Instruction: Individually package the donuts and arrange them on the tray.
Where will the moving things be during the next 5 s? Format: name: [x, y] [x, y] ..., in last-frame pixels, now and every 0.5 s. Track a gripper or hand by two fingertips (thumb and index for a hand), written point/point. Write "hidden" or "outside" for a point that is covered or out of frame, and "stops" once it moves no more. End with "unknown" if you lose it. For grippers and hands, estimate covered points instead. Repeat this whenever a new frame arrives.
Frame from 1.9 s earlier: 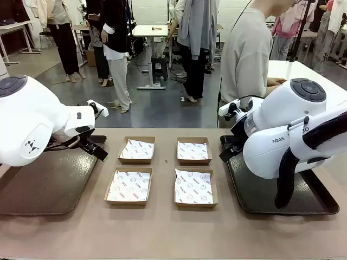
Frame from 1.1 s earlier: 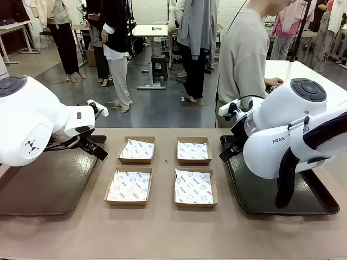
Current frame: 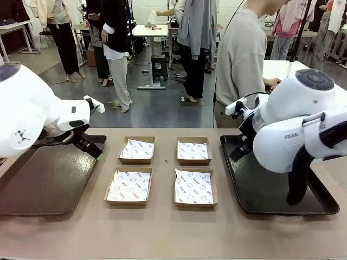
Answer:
small black serving tray: [286, 91] [284, 88] [279, 87] [274, 87] [240, 90] [203, 92] [174, 92] [165, 99] [163, 104] [161, 107] [160, 108]
red glazed donut: hidden [282, 87] [270, 85] [256, 82] [226, 82] [193, 82] [169, 82] [161, 87] [156, 91] [151, 96] [150, 97]
yellow sprinkled donut: hidden hidden hidden [274, 88] [231, 89] [191, 90] [162, 89] [151, 96] [148, 101] [146, 106] [145, 108]
chocolate donut with nut crumbs: hidden hidden hidden [283, 82] [250, 89] [213, 93] [184, 93] [176, 100] [177, 104] [176, 108] [175, 109]
dark donut with purple-white sprinkles: [277, 88] [276, 81] [270, 79] [264, 77] [242, 82] [213, 85] [188, 85] [182, 90] [181, 94] [176, 97] [175, 98]
hand on the left: [277, 86]/[282, 84] [280, 93]/[284, 97] [272, 91]/[272, 96] [260, 89]/[258, 95] [216, 83]/[212, 90] [176, 81]/[171, 86] [150, 81]/[143, 85] [137, 87]/[131, 92] [131, 93]/[125, 98] [126, 97]/[120, 103] [125, 99]/[119, 105]
hand on the right: outside [275, 76]/[283, 77] [276, 76]/[283, 77] [277, 76]/[284, 77] [259, 86]/[264, 88] [230, 91]/[235, 95] [204, 93]/[209, 96] [199, 99]/[204, 103] [201, 102]/[206, 106] [198, 105]/[204, 108] [197, 105]/[203, 108]
robot's left gripper: [99, 157]/[81, 145] [73, 157]/[56, 144] [62, 158]/[44, 144] [64, 146]/[50, 146] [36, 119]/[40, 143] [5, 122]/[10, 149] outside outside stops
robot's right gripper: [252, 147]/[234, 160] [281, 148]/[261, 161] [294, 145]/[273, 159] [296, 153]/[275, 157] [323, 151]/[320, 131] outside outside stops

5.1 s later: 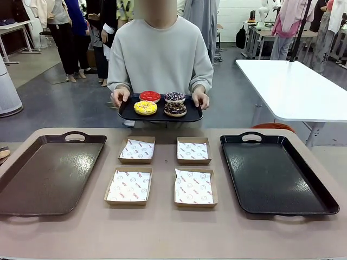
small black serving tray: [160, 108] [164, 104] [170, 102] stops
red glazed donut: [150, 97] [154, 93] [160, 91] stops
yellow sprinkled donut: [145, 108] [149, 103] [156, 101] stops
chocolate donut with nut crumbs: [175, 109] [178, 105] [184, 102] stops
dark donut with purple-white sprinkles: [175, 98] [179, 94] [184, 92] stops
hand on the left: [125, 100]/[119, 106] [129, 95]/[123, 101] [136, 93]/[130, 99] stops
hand on the right: [197, 105]/[203, 108] [200, 101]/[206, 105] [205, 99]/[211, 103] [207, 98]/[213, 102] [206, 99]/[211, 102] [205, 100]/[211, 102] stops
robot's left gripper: outside outside outside [57, 93]/[41, 112] [100, 107]/[76, 114] [116, 132]/[92, 133] [131, 145]/[109, 144] [132, 148]/[111, 147] [132, 148]/[111, 147] [129, 148]/[108, 146] [129, 149]/[119, 148]

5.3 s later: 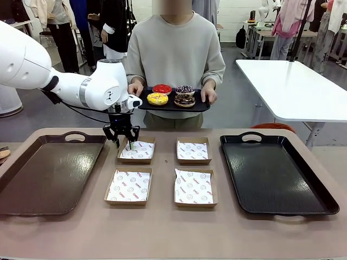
red glazed donut: [162, 89] [162, 89] [162, 88] [162, 87] [159, 85] [157, 83] [153, 86] [143, 109] [142, 120] [143, 121] [123, 122]
yellow sprinkled donut: [157, 99] [157, 98] [157, 97] [157, 96] [158, 99] [158, 101] [159, 104] [161, 105] [162, 107] [158, 107] [155, 106]
chocolate donut with nut crumbs: [185, 100] [185, 99] [185, 98] [185, 97] [185, 100] [186, 103] [187, 105] [189, 106] [189, 106] [185, 107] [183, 106]
paper-lined cardboard box: [137, 150] [137, 145] [138, 139] [138, 134] [138, 128] [138, 123] [138, 119] [138, 119] [138, 120] [138, 120] [119, 121]
hand on the left: [138, 95]/[132, 99] [138, 94]/[132, 98] [137, 93]/[132, 97] [137, 92]/[132, 96] [141, 89]/[142, 91] [145, 87]/[151, 86] [148, 89]/[157, 88] [153, 111]/[149, 116] [158, 105]/[153, 108] [141, 101]/[135, 104] [135, 101]/[129, 104]
robot's left gripper: [131, 148]/[118, 147] [126, 147]/[123, 147] [125, 146]/[125, 146] [125, 129]/[124, 129] [124, 112]/[124, 112] [124, 112]/[124, 112] [124, 112]/[124, 112] [124, 112]/[124, 112] [124, 112]/[124, 112] [124, 112]/[124, 112] [120, 111]/[119, 111]

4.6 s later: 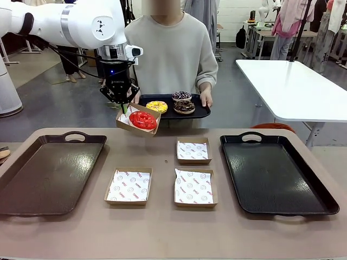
small black serving tray: [171, 107] [169, 105] [167, 103] [172, 101] [176, 100] [171, 101] stops
red glazed donut: [143, 121] [119, 122] [95, 123] [75, 139] [67, 147] [68, 147] [67, 148] [66, 148] [68, 145] [72, 139] [77, 138]
yellow sprinkled donut: [157, 107] [155, 106] [152, 104] [158, 101] [162, 100] [157, 101] stops
chocolate donut with nut crumbs: [184, 107] [182, 105] [181, 103] [185, 101] [189, 100] [184, 101] stops
dark donut with purple-white sprinkles: [182, 97] [180, 96] [178, 94] [184, 92] [188, 92] [183, 93] stops
paper-lined cardboard box: [138, 120] [114, 121] [89, 122] [69, 138] [60, 146] [60, 146] [60, 146] [60, 146] [63, 143] [67, 138] [72, 138]
hand on the left: [137, 102]/[130, 104] [134, 101]/[128, 103] [132, 100]/[127, 103] [139, 97]/[134, 100] [144, 96]/[138, 99] [139, 96]/[134, 99] stops
hand on the right: [204, 106]/[209, 107] [202, 104]/[208, 105] [201, 102]/[206, 103] [206, 99]/[211, 101] [209, 100]/[214, 102] [205, 100]/[210, 102] stops
robot's left gripper: [124, 112]/[124, 112] [114, 110]/[114, 110] [76, 114]/[76, 114] [56, 129]/[56, 129] [48, 138]/[47, 138] [48, 138]/[47, 138] [48, 138]/[47, 138] [47, 139]/[46, 139] [51, 137]/[51, 137] [55, 133]/[55, 133] [60, 133]/[60, 133]
robot's right gripper: outside [336, 146]/[332, 123] [277, 107]/[260, 91] [247, 124]/[224, 116] [238, 136]/[214, 130] [238, 136]/[214, 130] [237, 136]/[214, 131] [220, 141]/[198, 137] [218, 145]/[197, 143] [216, 150]/[195, 148] [217, 150]/[196, 149]

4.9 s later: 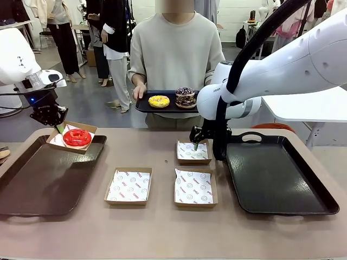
red glazed donut: [77, 138] [77, 139] [79, 141] [80, 144] [80, 145] [81, 145] stops
paper-lined cardboard box: [72, 138] [72, 138] [74, 140] [75, 142] [75, 143] [76, 144] [77, 145] stops
paper-lined cardboard box: [194, 151] [194, 151] [194, 151] [194, 151] [194, 151] [194, 151] [194, 151] [193, 151] [191, 152] [190, 150] [191, 138]
robot's left gripper: [60, 132]/[60, 132] [60, 132]/[60, 133] [63, 134]/[63, 134] [63, 137]/[63, 137] [63, 138]/[62, 138] [63, 139]/[63, 139] [68, 139]/[61, 140] [72, 138]/[56, 139] [73, 138]/[54, 139] [74, 137]/[52, 138] [67, 123]/[47, 131]
robot's right gripper: [217, 150]/[196, 149] [217, 150]/[196, 149] [217, 150]/[196, 149] [217, 153]/[196, 151] [217, 153]/[196, 152] [216, 153]/[195, 151] [211, 155]/[199, 154] [208, 155]/[202, 155] [205, 154]/[204, 154] [205, 154]/[205, 154] [207, 139]/[206, 139]

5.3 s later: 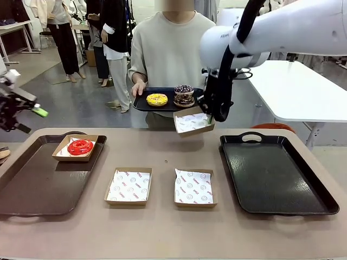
small black serving tray: [171, 100] [170, 98] [169, 100] [169, 101] [169, 102] [170, 103] [168, 104] [163, 104] [162, 103] [166, 102] [172, 101]
yellow sprinkled donut: [157, 100] [156, 98] [155, 100] [155, 101] [155, 102] [156, 103] [154, 105] [149, 104] [148, 103] [152, 102] [158, 101]
chocolate donut with nut crumbs: [184, 101] [183, 99] [181, 98] [181, 97] [181, 99] [183, 104] [184, 107] [184, 107] [203, 106] [228, 116] [248, 132]
dark donut with purple-white sprinkles: [184, 90] [183, 89] [182, 89] [181, 90] [181, 91] [181, 92] [180, 93] [175, 94] [174, 93] [178, 92] [184, 92]
paper-lined cardboard box: [194, 121] [191, 112] [188, 108] [187, 108] [187, 108] [187, 108] [187, 108] [187, 108] [207, 107] [233, 116] [253, 132]
hand on the left: [140, 94]/[134, 96] [142, 91]/[140, 95] [169, 90]/[178, 87] [173, 93]/[183, 91] [173, 94]/[183, 91] [169, 94]/[180, 89] [149, 95]/[152, 96] [128, 98]/[123, 103] [127, 98]/[123, 103] [131, 97]/[127, 102] [137, 96]/[133, 100]
hand on the right: [205, 98]/[210, 101] [204, 97]/[209, 99] [203, 97]/[208, 100] [203, 98]/[208, 101] [203, 99]/[208, 102] [204, 100]/[208, 103] [202, 101]/[207, 104] [198, 101]/[203, 103] [197, 99]/[202, 101] [201, 98]/[206, 101] [207, 99]/[211, 101]
robot's left gripper: [47, 118]/[32, 132] [3, 116]/outside outside outside outside outside outside outside outside [34, 111]/[16, 129] [73, 129]/[48, 138]
robot's right gripper: [210, 123]/[210, 123] [208, 113]/[208, 113] [205, 110]/[205, 110] [204, 109]/[203, 109] [204, 109]/[203, 109] [204, 109]/[203, 109] [204, 109]/[203, 109] [204, 109]/[203, 109] [217, 106]/[217, 106] [260, 117]/[259, 117] [269, 134]/[269, 134]

